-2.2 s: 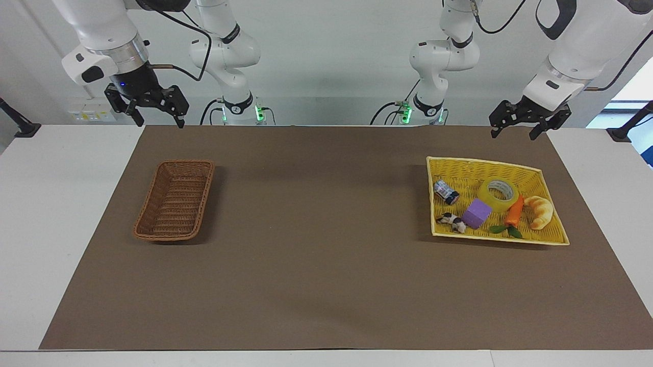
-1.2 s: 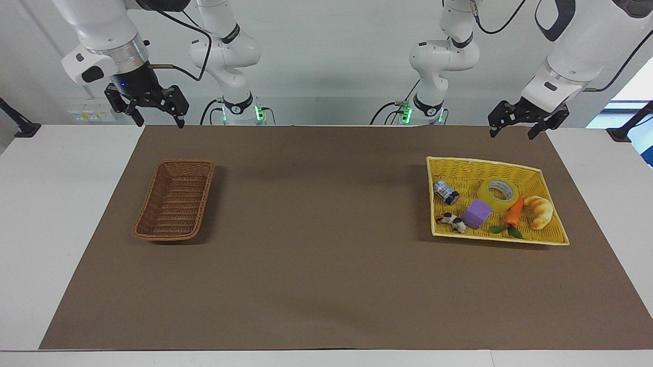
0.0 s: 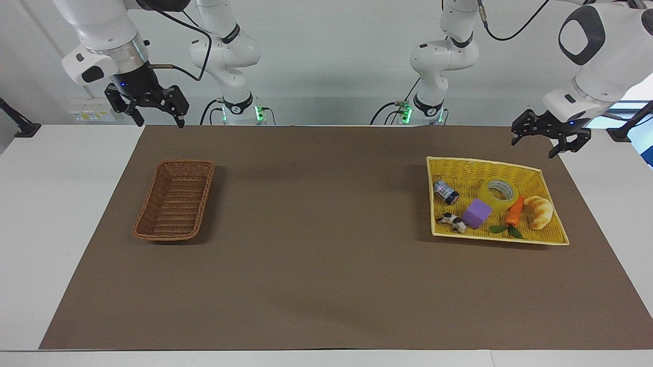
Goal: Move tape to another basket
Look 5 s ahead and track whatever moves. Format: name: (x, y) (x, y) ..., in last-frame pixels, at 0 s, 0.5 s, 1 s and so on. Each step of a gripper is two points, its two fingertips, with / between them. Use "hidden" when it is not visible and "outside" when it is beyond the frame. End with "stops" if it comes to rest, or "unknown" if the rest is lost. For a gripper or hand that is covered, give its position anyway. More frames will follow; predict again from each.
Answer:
yellow tape roll: (499, 194) (499, 194) (499, 194) (499, 194) (499, 192) (505, 188) (501, 183) (468, 182) (406, 177) (350, 170) (325, 167)
robot's left gripper: (515, 143)/(549, 154) (521, 161)/(553, 174) (508, 181)/(536, 194) (501, 193)/(523, 204) (509, 199)/(516, 202) (516, 195)/(523, 198) (519, 188)/(526, 191) (466, 184)/(473, 185) (405, 178)/(411, 180) (352, 171)/(358, 173) (333, 170)/(340, 171)
robot's right gripper: (143, 123)/(181, 125) (143, 123)/(181, 125) (143, 123)/(181, 125) (143, 123)/(181, 125) (143, 123)/(181, 125) (143, 123)/(181, 125) (143, 124)/(181, 125) (166, 146)/(203, 144) (232, 176)/(264, 173) (290, 186)/(319, 183) (294, 178)/(322, 170)

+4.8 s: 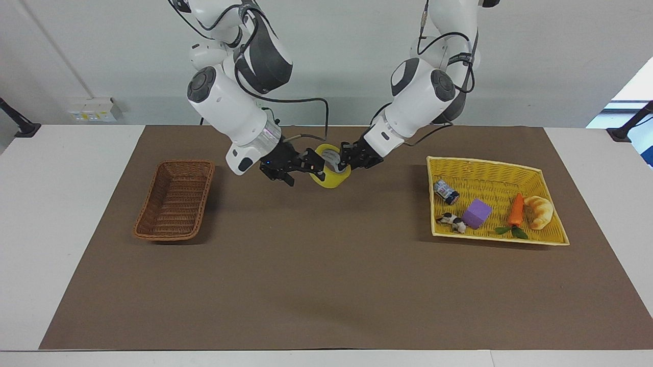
yellow tape roll: (330, 166) (319, 169) (315, 168) (314, 168) (312, 168) (281, 180) (212, 189) (182, 189) (180, 191) (180, 194) (178, 198)
robot's left gripper: (341, 169)/(348, 171) (330, 171)/(336, 173) (324, 170)/(331, 172) (320, 166)/(342, 172) (351, 177)/(370, 180) (419, 186)/(440, 184) (475, 179)/(505, 177) (493, 155)/(528, 157) stops
robot's right gripper: (294, 184)/(322, 179) (294, 175)/(321, 164) (294, 173)/(318, 164) (303, 172)/(311, 170) (302, 173)/(302, 173) (255, 189)/(255, 189) (189, 196)/(189, 196) (174, 192)/(174, 192) (176, 194)/(176, 194) (173, 197)/(182, 194) (156, 201)/(180, 193)

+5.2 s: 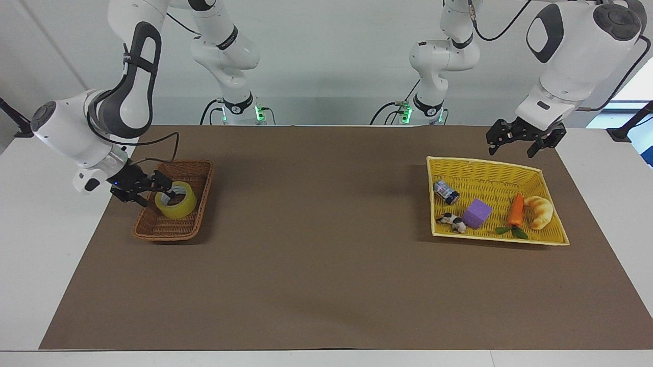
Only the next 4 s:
robot's right gripper: (148, 204)/(173, 197) (150, 205)/(180, 206) (185, 190)/(217, 193) (170, 150)/(204, 154) (159, 114)/(195, 117) (170, 110)/(204, 113) (163, 108)/(198, 111) (151, 105)/(188, 108) (152, 105)/(188, 108)

